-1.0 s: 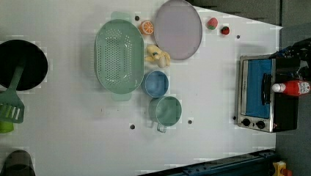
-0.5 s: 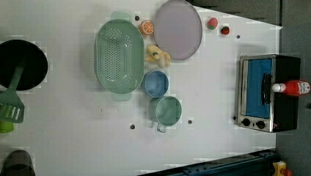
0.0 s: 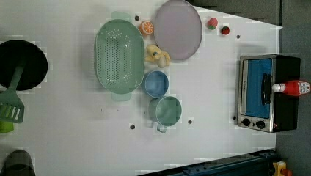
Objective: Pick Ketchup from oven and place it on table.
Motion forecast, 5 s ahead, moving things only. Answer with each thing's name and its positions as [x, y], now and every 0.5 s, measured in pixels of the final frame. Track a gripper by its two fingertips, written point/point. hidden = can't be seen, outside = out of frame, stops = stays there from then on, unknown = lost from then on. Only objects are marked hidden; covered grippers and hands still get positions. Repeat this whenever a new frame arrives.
red ketchup bottle: [293, 88] [293, 88] [293, 88] [293, 88] [296, 89] [295, 91] [297, 88] [307, 88] [307, 76] [265, 71] [227, 86]
black robot gripper: outside [299, 88]/[301, 110] [299, 84]/[301, 107] [299, 78]/[300, 101] [298, 79]/[300, 98] [297, 81]/[299, 99] [300, 79]/[301, 96] outside outside [248, 63]/[266, 81] [216, 79]/[233, 93]

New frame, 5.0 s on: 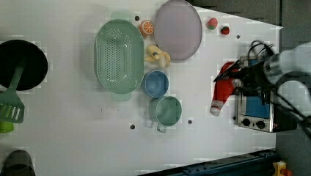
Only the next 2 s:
red ketchup bottle: [225, 87] [213, 94] [203, 97] stops
black robot gripper: [213, 81]/[230, 94] [205, 86]/[220, 99] [200, 85]/[212, 101] [237, 67]/[246, 88] [271, 51]/[278, 76]

